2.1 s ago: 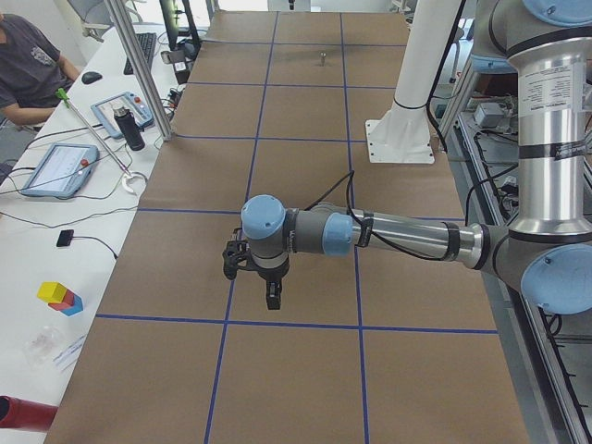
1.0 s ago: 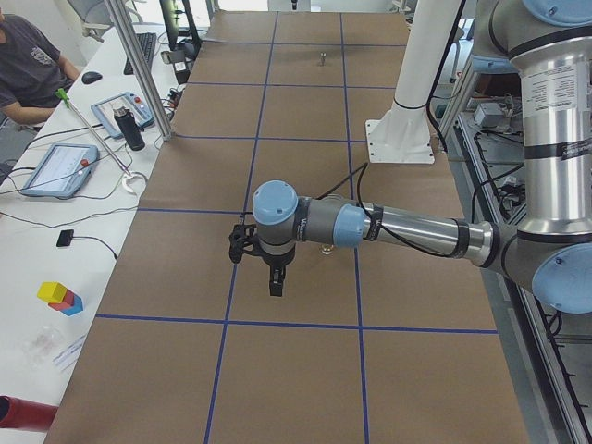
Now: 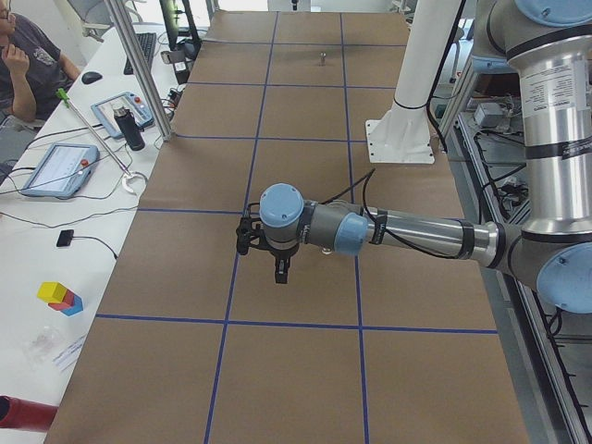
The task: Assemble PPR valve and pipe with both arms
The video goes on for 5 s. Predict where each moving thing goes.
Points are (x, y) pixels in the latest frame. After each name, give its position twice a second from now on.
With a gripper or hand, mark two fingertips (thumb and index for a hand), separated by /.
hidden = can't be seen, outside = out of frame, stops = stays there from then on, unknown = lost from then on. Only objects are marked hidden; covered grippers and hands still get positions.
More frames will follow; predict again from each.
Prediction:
white and brass PPR valve: (327, 242) (327, 242) (327, 242) (327, 242) (327, 242) (327, 242) (326, 241) (324, 229) (310, 180) (297, 139) (285, 133)
hand on the left: (5, 48)/(12, 44) (0, 55)/(4, 53) (0, 55)/(3, 53) (0, 55)/(3, 53) outside outside outside outside outside outside outside
robot's left gripper: (283, 271)/(286, 240) (290, 246)/(291, 221) (308, 239)/(309, 216) (320, 246)/(320, 223) (327, 247)/(327, 225) (328, 246)/(328, 227) (328, 242)/(329, 233) (327, 228)/(327, 220) (310, 172)/(310, 164) (297, 132)/(297, 125) (277, 117)/(277, 111)

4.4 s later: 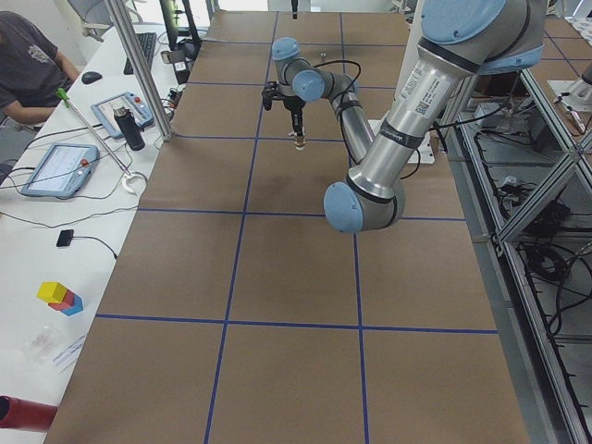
white and brass PPR valve: (299, 141) (288, 134) (276, 128) (271, 126) (272, 127) (273, 129) stops
robot's left gripper: (301, 137)/(301, 131) (280, 117)/(280, 111) (271, 118)/(271, 113) (273, 121)/(273, 116) (274, 123)/(273, 118) stops

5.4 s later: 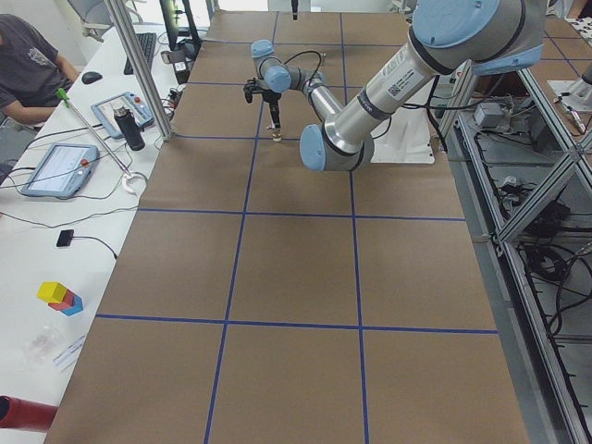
short metal pipe fitting: (323, 58) (323, 58) (323, 58) (323, 58) (323, 58) (323, 58) (323, 58) (323, 58) (320, 59) (312, 61) (304, 64)
robot's left gripper: (278, 128)/(277, 115) (286, 131)/(285, 115) (292, 164)/(295, 146) (295, 185)/(298, 166) (294, 185)/(297, 166) (295, 185)/(297, 166) (295, 185)/(297, 166) (295, 184)/(297, 165) (295, 183)/(297, 164) (296, 182)/(297, 162) (296, 179)/(297, 159)
robot's right gripper: (295, 21)/(295, 15) (294, 32)/(295, 26) (300, 48)/(301, 42) (311, 53)/(313, 46) (318, 56)/(320, 48) (320, 57)/(322, 49) (321, 59)/(322, 51) (322, 60)/(323, 53) (323, 59)/(324, 56) (322, 59)/(323, 57) (308, 62)/(309, 59)

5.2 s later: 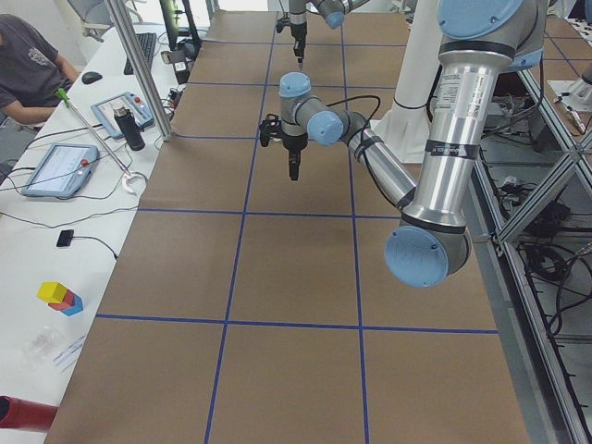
short metal pipe fitting: (301, 65) (287, 71) (280, 86) (274, 101) (271, 110) (272, 112) stops
robot's left gripper: (293, 181)/(295, 161) (280, 204)/(287, 183) (273, 221)/(280, 198) (276, 227)/(282, 204) stops
robot's right gripper: (297, 64)/(299, 61) (284, 74)/(286, 70) (276, 93)/(279, 89) (269, 106)/(273, 103) (271, 111)/(274, 107) stops

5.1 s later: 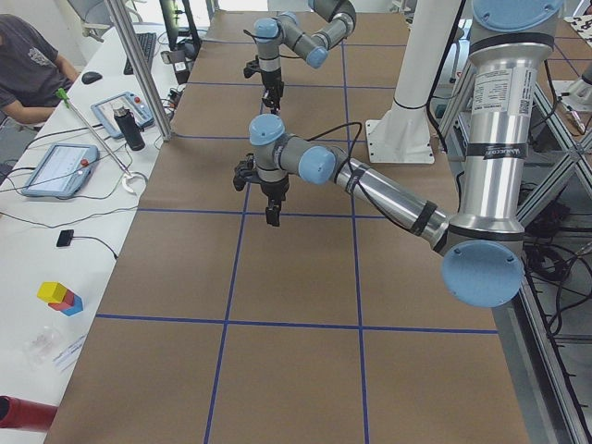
robot's right gripper: (274, 114)/(277, 110) (274, 115)/(277, 111) (274, 116)/(277, 112) (274, 116)/(277, 113) (275, 117)/(278, 113) (275, 117)/(278, 113) (275, 117)/(278, 113) (274, 118)/(278, 113) (271, 119)/(280, 108) (272, 112)/(282, 101) (285, 80)/(291, 71)

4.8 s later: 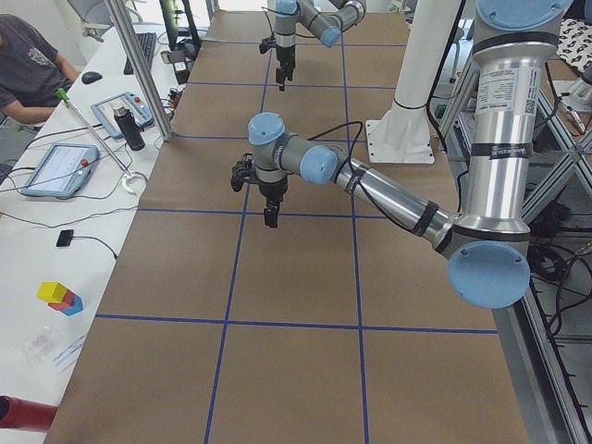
robot's left gripper: (274, 226)/(280, 203) (269, 238)/(276, 212) (266, 262)/(275, 234) (266, 281)/(276, 252) (262, 282)/(270, 252) (256, 294)/(265, 263) (255, 303)/(264, 271) (253, 300)/(262, 268) stops
robot's right gripper: (281, 92)/(289, 83) (286, 63)/(290, 53) (290, 33)/(291, 24) (293, 19)/(294, 12) (294, 18)/(295, 11) stops

